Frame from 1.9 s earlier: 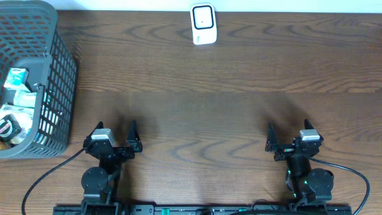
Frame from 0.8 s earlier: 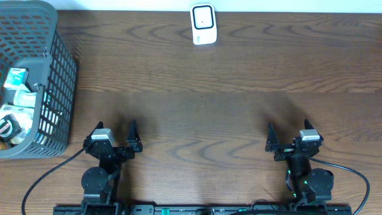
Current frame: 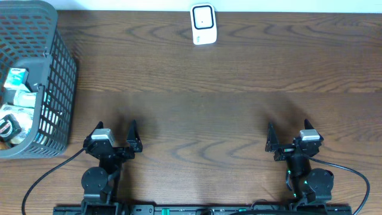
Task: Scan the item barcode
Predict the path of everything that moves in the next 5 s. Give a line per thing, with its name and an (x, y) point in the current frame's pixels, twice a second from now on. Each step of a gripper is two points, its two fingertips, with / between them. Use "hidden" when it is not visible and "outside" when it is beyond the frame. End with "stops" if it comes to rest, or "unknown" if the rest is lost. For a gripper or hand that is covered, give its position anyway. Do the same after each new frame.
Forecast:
robot's left gripper: (104, 123)/(134, 121) (104, 123)/(134, 121) (101, 122)/(131, 120) (115, 112)/(144, 120) (95, 106)/(131, 118) (97, 80)/(135, 93) (53, 41)/(95, 34) (16, 47)/(53, 30) outside outside/(18, 68) (0, 105)/(21, 80)

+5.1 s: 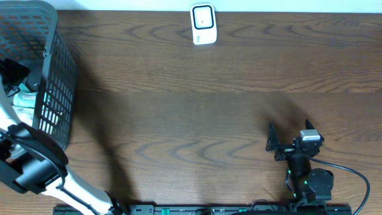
teal wipes packet: (27, 99) (27, 99) (27, 99) (30, 98) hidden hidden (18, 70) (36, 42) (131, 33) (199, 71) (216, 98)
robot's left gripper: (3, 105)/(23, 80) (14, 98)/(32, 76) (14, 96)/(31, 75) (30, 105)/(46, 87) (36, 102)/(47, 90) (43, 101)/(46, 98) (7, 62)/(10, 57) (28, 35)/(30, 30) (142, 37)/(147, 35) (201, 78)/(206, 78) (214, 91)/(222, 91)

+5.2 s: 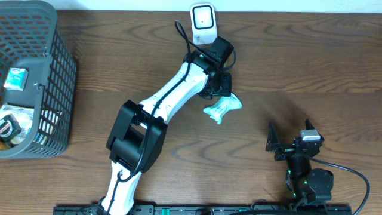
teal wipes packet: (223, 108) (223, 108) (223, 108) (223, 108) (223, 108) (213, 100) (210, 99) (207, 97) (205, 96) (204, 96) (199, 90)
robot's left gripper: (213, 92)/(228, 92) (195, 75)/(211, 73) (201, 97)/(211, 97) (225, 115)/(227, 115) (230, 112)/(231, 112) (213, 90)/(214, 90) (194, 73)/(207, 73) (182, 99)/(201, 94) (195, 101)/(214, 94) (194, 94)/(209, 89) (188, 81)/(198, 80)

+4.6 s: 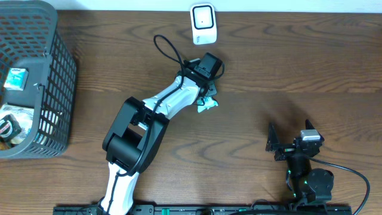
teal wipes packet: (204, 96) (198, 89) (196, 86) (196, 86) (198, 84) (201, 82) stops
robot's left gripper: (195, 91)/(207, 88) (188, 76)/(198, 75) (188, 76)/(204, 77) (185, 87)/(199, 86) (196, 80)/(204, 80) (199, 76)/(208, 77) (194, 64)/(209, 66) (149, 39)/(175, 39) (71, 35)/(99, 25) (3, 60)/(28, 41) outside/(14, 73)

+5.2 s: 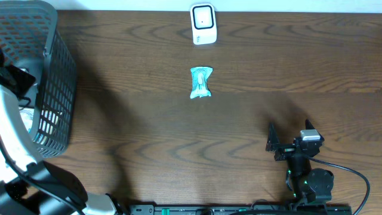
white and yellow snack bag: (25, 124) (25, 124) (25, 124) (25, 124) (21, 114) (12, 66) (55, 21) (142, 37) (174, 61) (179, 79) (178, 83)
robot's left gripper: (10, 107)/(26, 86) (29, 126)/(43, 107) (32, 140)/(44, 120) (39, 135)/(45, 126) (40, 120)/(41, 118) outside (63, 20)/(65, 19) (156, 51)/(158, 51) (174, 77)/(176, 77) (177, 94)/(179, 94) (172, 92)/(174, 92)

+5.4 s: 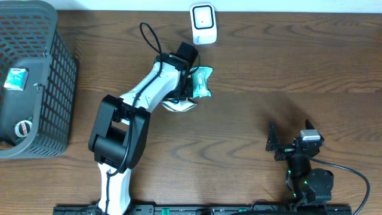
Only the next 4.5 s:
robot's left gripper: (178, 97)/(179, 97) (176, 98)/(187, 98) (160, 76)/(185, 74) (61, 36)/(95, 20) outside/(10, 44) outside/(12, 70) (2, 126)/(22, 101) outside/(5, 122) outside/(12, 124) outside/(5, 130)

